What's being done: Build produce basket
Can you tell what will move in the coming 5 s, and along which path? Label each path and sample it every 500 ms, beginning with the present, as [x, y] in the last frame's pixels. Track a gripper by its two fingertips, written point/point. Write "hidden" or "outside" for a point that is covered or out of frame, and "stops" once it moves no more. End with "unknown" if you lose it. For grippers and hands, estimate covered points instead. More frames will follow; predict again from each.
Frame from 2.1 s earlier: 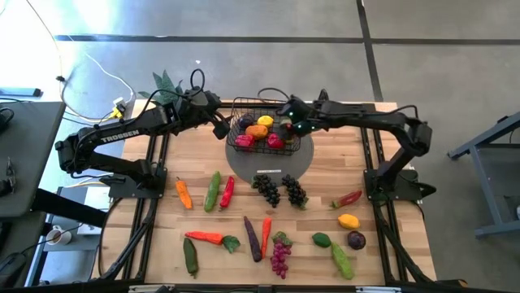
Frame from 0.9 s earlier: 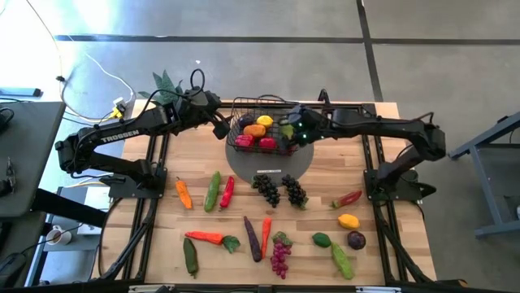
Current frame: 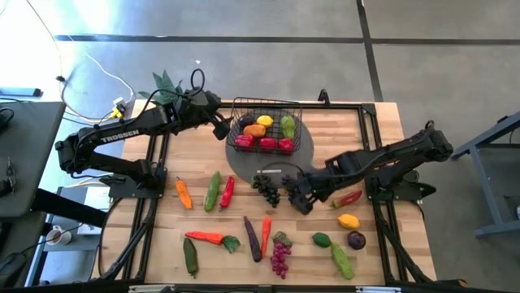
green lime: [322, 239] [322, 239] hidden hidden hidden hidden hidden hidden [266, 164] [271, 137] [275, 117]
robot's left gripper: [221, 100]/[234, 118] [234, 121]/[242, 137] [236, 138]/[244, 153] [232, 153]/[241, 169] [222, 159]/[233, 174] [217, 160]/[229, 175] [216, 152]/[228, 169] [216, 149]/[229, 166] [217, 149]/[229, 166] [216, 146]/[229, 163] [217, 135]/[232, 151]
robot's right gripper: [298, 209]/[312, 197] [312, 231]/[325, 215] [320, 247]/[329, 228] [319, 251]/[329, 232] [319, 248]/[326, 234] [320, 245]/[324, 238] [308, 234]/[312, 227] [280, 205]/[285, 200] [262, 166]/[268, 163] [267, 130]/[272, 127] [271, 121]/[278, 118]

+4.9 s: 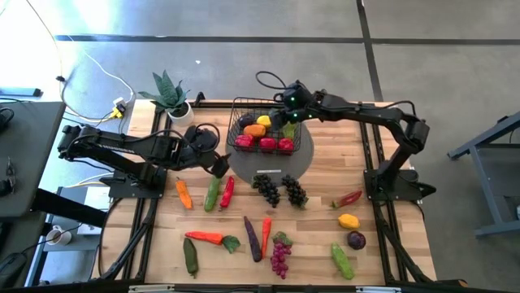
green lime: [275, 116] [275, 118] [275, 121] [275, 129] stops
robot's left gripper: [216, 137]/[231, 153] [216, 131]/[231, 147] [216, 130]/[231, 146] [215, 128]/[231, 144] [219, 135]/[232, 151] [220, 152]/[230, 171] [221, 164]/[227, 185] [221, 168]/[226, 190] [220, 172]/[224, 194] stops
robot's right gripper: [272, 120]/[278, 117] [272, 122]/[278, 119] [272, 120]/[278, 116] [271, 120]/[281, 114] [279, 127]/[289, 121] [282, 147]/[293, 140] [287, 169]/[299, 162] [306, 196]/[316, 185] [331, 218]/[339, 204] [345, 224]/[353, 210] [346, 227]/[354, 214]

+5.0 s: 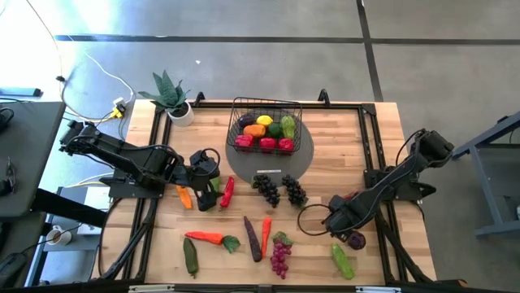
yellow lemon: hidden hidden hidden hidden [283, 176] [274, 130] [273, 102] [270, 102] [269, 112] [271, 116] [273, 119]
robot's left gripper: [219, 172]/[224, 194] [219, 172]/[224, 194] [220, 167]/[226, 188] [220, 156]/[229, 177] [219, 149]/[230, 169] [217, 139]/[230, 157] [218, 125]/[234, 141] [214, 118]/[231, 131] stops
robot's right gripper: [346, 227]/[354, 215] [346, 229]/[353, 219] [338, 232]/[343, 226] [308, 223]/[312, 217] [280, 184]/[284, 179] [269, 140]/[274, 135] [272, 98]/[277, 94] [265, 112]/[269, 106] [266, 119]/[271, 111] [268, 120]/[274, 110] [269, 123]/[276, 113]

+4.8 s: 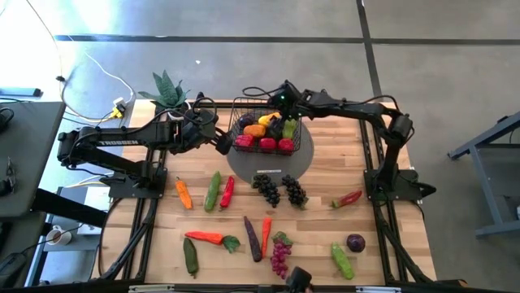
dark green cucumber: [190, 256] [190, 256] [190, 256] [190, 256] [190, 256] [190, 256] [190, 256] [190, 256] [190, 256] [190, 256] [204, 236]
robot's left gripper: [214, 118]/[231, 131] [218, 122]/[233, 137] [223, 140]/[233, 159] [222, 165]/[227, 187] [216, 195]/[210, 218] [203, 220]/[189, 243] [196, 244]/[178, 263] [200, 254]/[181, 268] [199, 252]/[181, 264] [192, 256]/[186, 262] [192, 264]/[188, 270]
robot's right gripper: [270, 121]/[277, 110] [268, 131]/[276, 121] [270, 149]/[279, 139] [276, 173]/[286, 163] [291, 193]/[302, 183] [305, 206]/[314, 194] [308, 211]/[317, 199] stops

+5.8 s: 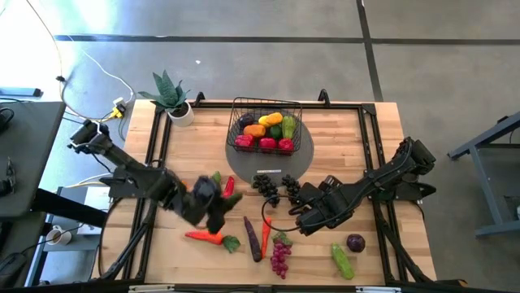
dark green cucumber: [226, 204] [236, 156] [239, 119] [238, 109] [243, 120] [247, 131] [247, 130] [247, 130] [247, 130] hidden hidden
robot's left gripper: [231, 202]/[233, 206] [241, 155]/[244, 159] [242, 115]/[245, 118] [239, 108]/[243, 111] [243, 115]/[247, 118] [239, 112]/[248, 118] [247, 109]/[254, 116] [253, 118]/[259, 127] [257, 128]/[263, 137] [259, 135]/[265, 145] [260, 137]/[265, 148]
robot's right gripper: [308, 206]/[316, 193] [305, 200]/[315, 188] [302, 193]/[313, 183] [300, 188]/[313, 180] [299, 184]/[312, 177] [303, 183]/[317, 177] [317, 183]/[330, 175] [336, 186]/[350, 179] [349, 206]/[362, 200] [352, 233]/[363, 224] [353, 242]/[364, 233]

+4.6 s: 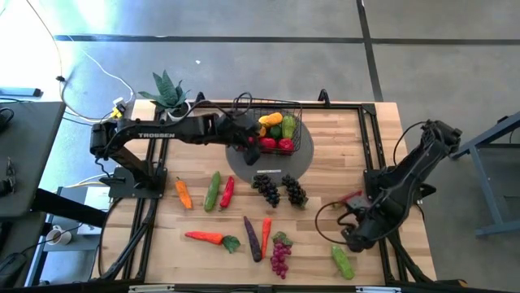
small purple cabbage: hidden hidden hidden hidden hidden hidden hidden hidden [297, 178] [291, 152] [285, 126]
robot's left gripper: [259, 135]/[265, 146] [260, 137]/[265, 148] [260, 137]/[265, 148] [260, 137]/[265, 148] [260, 137]/[265, 148] [260, 137]/[265, 148] [256, 132]/[261, 143] [240, 130]/[245, 142] [228, 123]/[233, 136] [224, 120]/[231, 131] [224, 122]/[231, 131]
robot's right gripper: [353, 234]/[365, 226] [351, 244]/[363, 236] [351, 248]/[363, 239] [350, 249]/[362, 240] [352, 251]/[359, 247] [351, 244]/[358, 240] [339, 236]/[347, 233] [318, 204]/[326, 201] [295, 170]/[301, 168] [282, 134]/[288, 130] [284, 126]/[289, 121]

